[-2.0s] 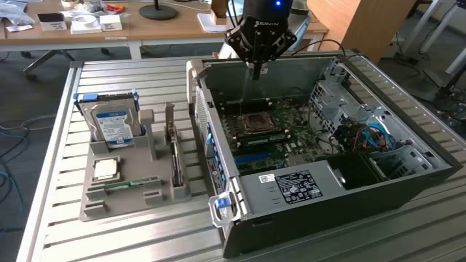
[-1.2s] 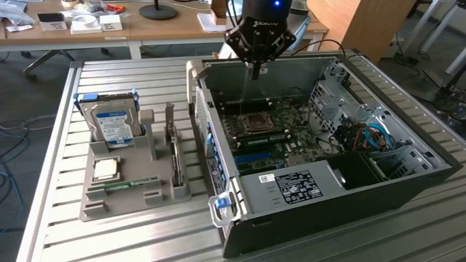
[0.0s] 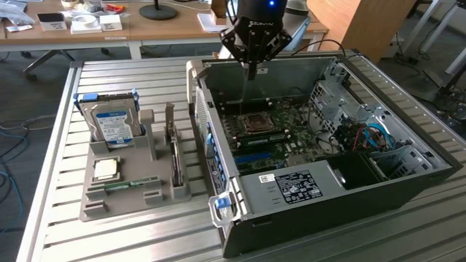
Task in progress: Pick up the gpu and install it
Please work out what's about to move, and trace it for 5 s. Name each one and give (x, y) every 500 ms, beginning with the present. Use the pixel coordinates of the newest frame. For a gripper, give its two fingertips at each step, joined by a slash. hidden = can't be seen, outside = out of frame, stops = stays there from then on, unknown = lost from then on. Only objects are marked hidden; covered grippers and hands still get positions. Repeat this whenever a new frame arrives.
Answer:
gripper: (249, 75)/(249, 75) (247, 75)/(247, 75) (244, 76)/(244, 76) (241, 76)/(241, 76) (240, 76)/(239, 76) (239, 76)/(239, 76) (239, 76)/(238, 76) (236, 76)/(236, 76) (234, 77)/(233, 77) (231, 77)/(231, 77) (229, 77)/(228, 77)

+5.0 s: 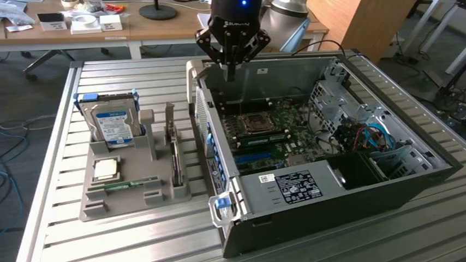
gripper: (229, 77)/(228, 77) (226, 78)/(226, 78) (223, 78)/(223, 78) (221, 78)/(221, 78) (218, 78)/(218, 78) (215, 79)/(215, 79) (213, 79)/(212, 79) (210, 79)/(210, 79) (208, 79)/(207, 79) (205, 80)/(205, 80) (203, 80)/(202, 80)

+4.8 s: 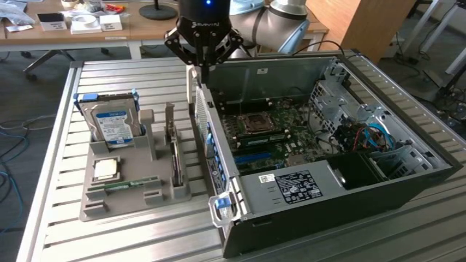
gripper: (204, 80)/(203, 80) (201, 80)/(201, 80) (198, 80)/(198, 80) (196, 81)/(196, 81) (193, 81)/(193, 81) (191, 81)/(191, 81) (188, 81)/(188, 81) (184, 82)/(184, 82) (181, 82)/(180, 82) (177, 83)/(177, 83) (175, 83)/(175, 83)

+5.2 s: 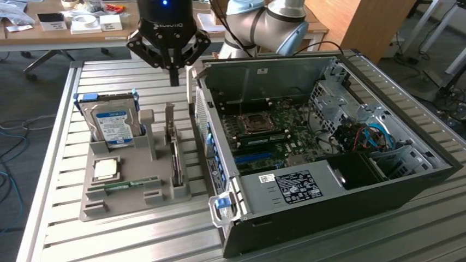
gripper: (174, 84)/(174, 84) (171, 85)/(170, 85) (170, 88)/(170, 88) (170, 91)/(169, 91) (169, 95)/(169, 95) (169, 98)/(169, 98) (169, 101)/(168, 101) (168, 101)/(168, 101) (169, 104)/(168, 104) stops

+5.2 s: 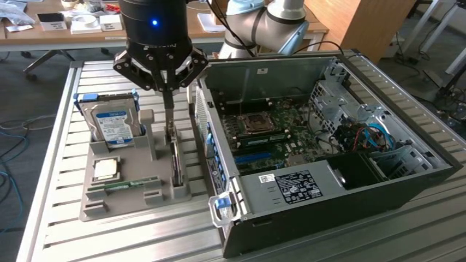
gripper: (170, 107)/(169, 107) (170, 107)/(169, 107) (170, 107)/(169, 107) (174, 106)/(165, 107) (177, 106)/(161, 107) (178, 107)/(162, 109) (178, 111)/(162, 113) (178, 114)/(163, 116) (178, 116)/(163, 118) stops

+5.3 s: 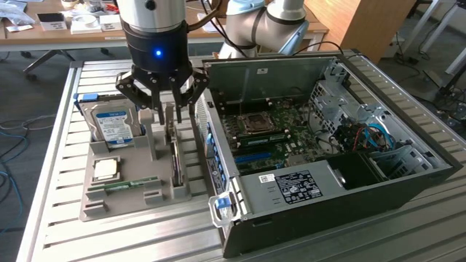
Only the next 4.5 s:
gripper: (179, 120)/(164, 122) (179, 122)/(164, 124) (179, 124)/(164, 126) (179, 126)/(165, 128) (180, 128)/(165, 130) (180, 128)/(165, 130) (180, 129)/(165, 131) (180, 132)/(166, 134) (180, 134)/(166, 136) (180, 137)/(167, 138)

